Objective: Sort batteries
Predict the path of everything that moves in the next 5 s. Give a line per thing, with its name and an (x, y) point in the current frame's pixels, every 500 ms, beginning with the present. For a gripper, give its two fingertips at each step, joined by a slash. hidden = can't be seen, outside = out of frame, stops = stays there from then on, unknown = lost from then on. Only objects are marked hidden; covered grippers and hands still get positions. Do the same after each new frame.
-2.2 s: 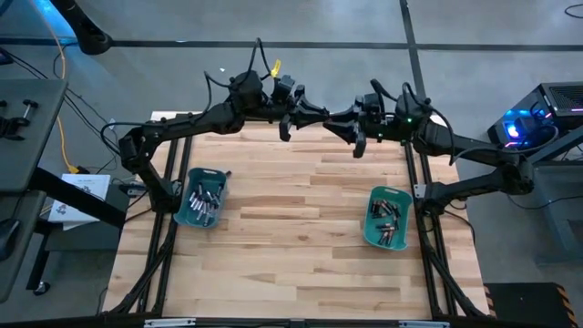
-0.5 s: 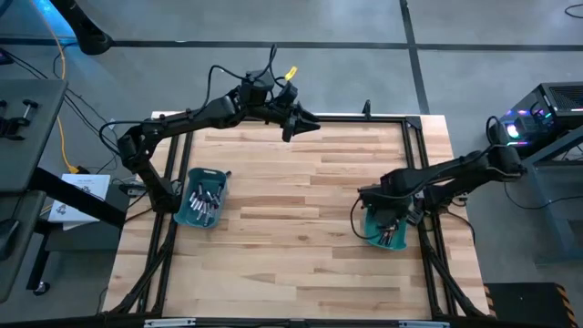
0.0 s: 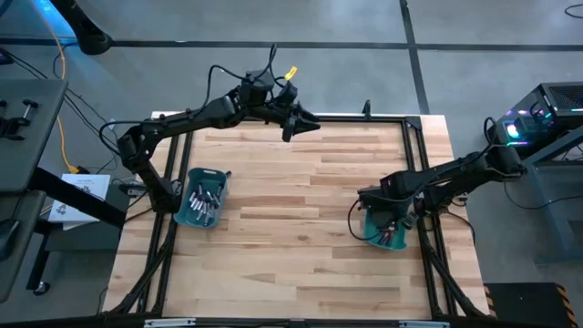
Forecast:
black and copper battery: (228, 175) (228, 175) (228, 175) (228, 175) (228, 175) (228, 174) (252, 155) (287, 129) (319, 108) (338, 94) (337, 91)
robot's left gripper: (319, 121)/(320, 127) (308, 118)/(310, 126) (257, 144)/(265, 148) (228, 159)/(235, 167) (227, 168)/(231, 174) (225, 169)/(227, 174) (238, 162)/(238, 163) (309, 104)/(310, 105) (329, 88)/(329, 90) stops
robot's right gripper: (387, 218)/(383, 215) (389, 206)/(385, 202) (353, 155)/(355, 149) (352, 141)/(354, 135) (355, 144)/(357, 138) (356, 146)/(358, 141) (360, 142)/(362, 136) (344, 149)/(344, 144) (336, 111)/(335, 100) (334, 104)/(335, 90) (346, 102)/(348, 91)

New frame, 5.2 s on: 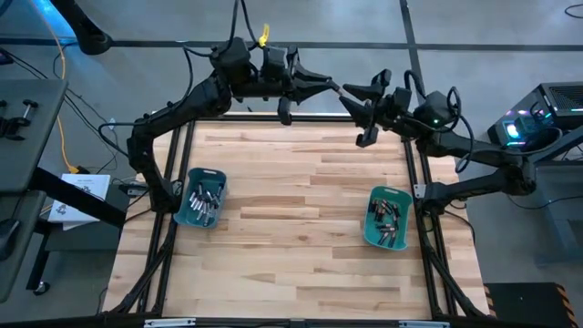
black and copper battery: (336, 89) (337, 91) (336, 91) (327, 99) hidden hidden hidden hidden (363, 117) (368, 119) (369, 120)
robot's left gripper: (331, 82)/(330, 84) (330, 82)/(330, 84) (330, 83)/(330, 86) (326, 89)/(325, 97) (327, 114)/(324, 129) (328, 118)/(329, 128) (326, 123)/(326, 127) (330, 123)/(330, 126) (367, 120)/(366, 122) (372, 129)/(370, 131) (372, 126)/(371, 128)
robot's right gripper: (341, 96)/(344, 86) (339, 100)/(341, 89) (338, 97)/(339, 93) (334, 102)/(334, 100) (333, 124)/(334, 123) (328, 129)/(328, 128) (328, 129)/(328, 128) (355, 137)/(359, 128) (364, 137)/(367, 128) (355, 138)/(354, 129) (354, 150)/(354, 140)

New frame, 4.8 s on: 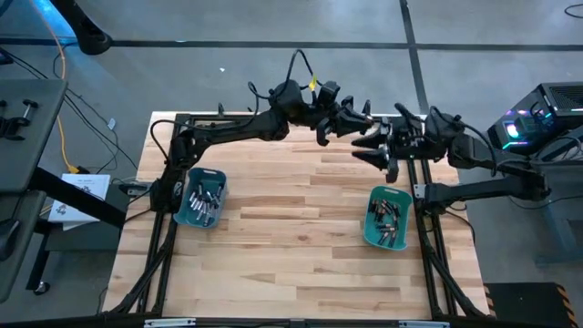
blue plastic basket: (201, 198) (201, 198) (201, 198) (201, 198) (201, 198) (201, 198) (201, 198) (201, 198) (201, 198) (201, 194) (233, 177)
black and copper battery: (369, 119) (368, 120) (368, 120) (374, 171) (382, 233) stops
robot's left gripper: (373, 126)/(371, 127) (373, 128)/(371, 130) (373, 128)/(372, 130) (344, 124)/(342, 128) (313, 120)/(315, 126) (305, 121)/(308, 126) (264, 134)/(265, 139) (221, 189)/(224, 200) (206, 216)/(206, 229) (208, 216)/(209, 223) (226, 211)/(226, 212)
robot's right gripper: (352, 150)/(352, 141) (359, 144)/(357, 133) (358, 132)/(358, 131) (371, 175)/(372, 175) (391, 231)/(393, 231) (385, 232)/(391, 231) (375, 212)/(380, 210) (369, 145)/(373, 140) (361, 144)/(364, 137) (361, 138)/(364, 132) (362, 135)/(365, 129)

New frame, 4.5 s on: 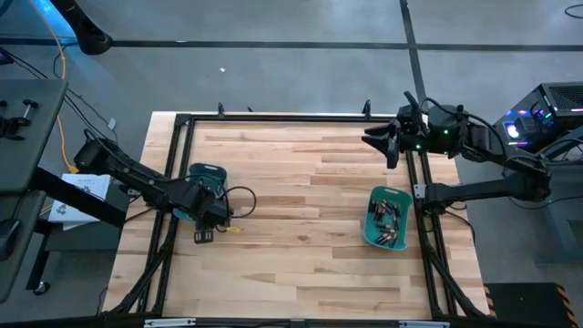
blue plastic basket: (201, 194) (233, 177) (258, 159) (274, 140) (278, 135) stops
green plastic basket: (387, 218) (387, 218) (387, 218) (387, 218) (387, 218) (387, 218) (387, 218) (387, 218) (378, 204) (363, 182) (348, 159)
robot's left gripper: (208, 216)/(209, 223) (226, 211)/(226, 212) (267, 186)/(267, 186) (292, 158)/(292, 158) (293, 150)/(294, 151) (294, 144)/(300, 150) (294, 126)/(300, 134) (277, 125)/(283, 134) stops
robot's right gripper: (361, 138)/(364, 132) (362, 135)/(365, 129) (362, 135)/(365, 130) (362, 136)/(365, 131) (362, 137)/(365, 133) (364, 145)/(367, 140) (374, 226)/(374, 220) (373, 246)/(374, 236) (367, 241)/(368, 237) (356, 219)/(356, 219) (342, 183)/(342, 183)

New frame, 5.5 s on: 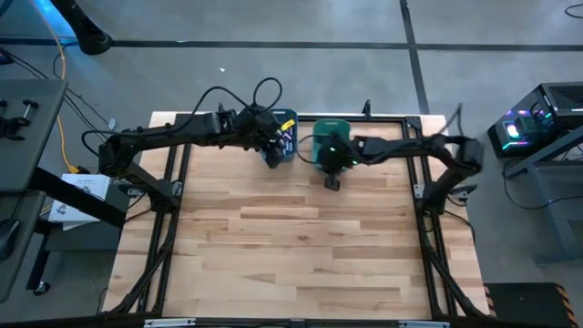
green plastic basket: (331, 146) (313, 138) stops
robot's left gripper: (279, 137)/(285, 146) (280, 141)/(285, 150) (279, 141)/(285, 150) (243, 160)/(248, 165) (248, 163)/(251, 165) (257, 156)/(260, 157) (253, 158)/(256, 160) (245, 147)/(247, 149) (233, 138)/(235, 140) (233, 140)/(235, 142) (233, 149)/(235, 152)
robot's right gripper: (321, 170)/(321, 170) (301, 161)/(301, 160) (302, 160)/(304, 153) (319, 168)/(320, 161) (333, 165)/(335, 162) (332, 157)/(334, 154) (340, 155)/(342, 152) (361, 168)/(362, 165) (375, 167)/(374, 165) (367, 182)/(367, 182) (364, 182)/(364, 182)

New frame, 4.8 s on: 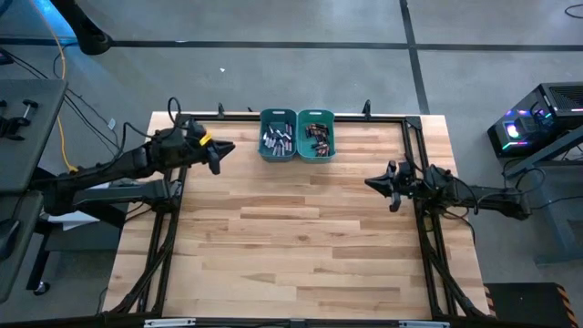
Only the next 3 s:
robot's left gripper: (233, 143)/(235, 145) (230, 155)/(231, 157) (229, 165)/(229, 165) (233, 174)/(233, 174) (233, 174)/(233, 174) (229, 186)/(229, 186) (228, 188)/(228, 188)

